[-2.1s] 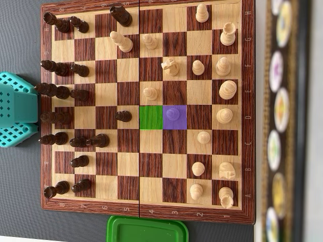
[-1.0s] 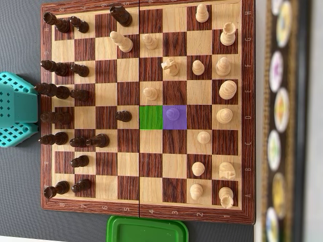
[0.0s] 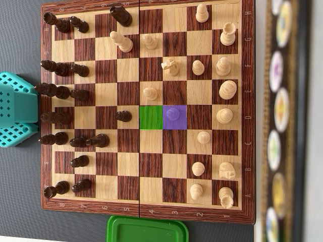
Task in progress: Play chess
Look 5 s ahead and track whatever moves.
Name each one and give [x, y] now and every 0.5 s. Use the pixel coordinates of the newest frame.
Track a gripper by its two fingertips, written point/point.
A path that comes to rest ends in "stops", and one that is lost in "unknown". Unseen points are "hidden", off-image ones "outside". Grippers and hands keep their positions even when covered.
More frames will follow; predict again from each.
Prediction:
gripper: outside outside outside outside outside outside outside outside outside outside [88, 79]/[87, 92]

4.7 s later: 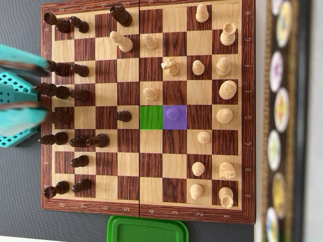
gripper: [45, 62]/[44, 80] [93, 83]/[93, 95] [103, 87]/[103, 98] [110, 88]/[110, 99] [144, 95]/[144, 106] [176, 106]/[176, 116] [183, 107]/[183, 116] [183, 102]/[183, 111] [187, 98]/[187, 107] [187, 99]/[188, 108] [187, 104]/[187, 113]

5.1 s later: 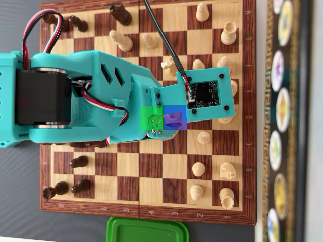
white chess pawn: [173, 114] [173, 114] [173, 114] [169, 119] [157, 120] [145, 119] stops
gripper: [187, 104]/[187, 113] [186, 104]/[186, 105] [186, 104]/[186, 105] [190, 107]/[190, 109] [170, 109]/[170, 110] [156, 108]/[156, 110] [159, 108]/[159, 109] [157, 108]/[157, 109] [157, 108]/[157, 111] [160, 108]/[160, 112] [163, 108]/[164, 112]

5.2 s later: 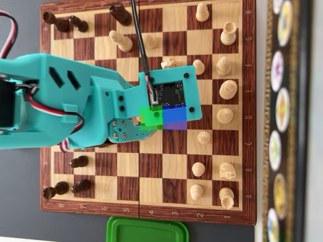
gripper: [165, 108]/[166, 112] [142, 105]/[142, 111] [100, 101]/[100, 107] [90, 98]/[90, 105] [53, 67]/[52, 75] outside outside outside outside stops

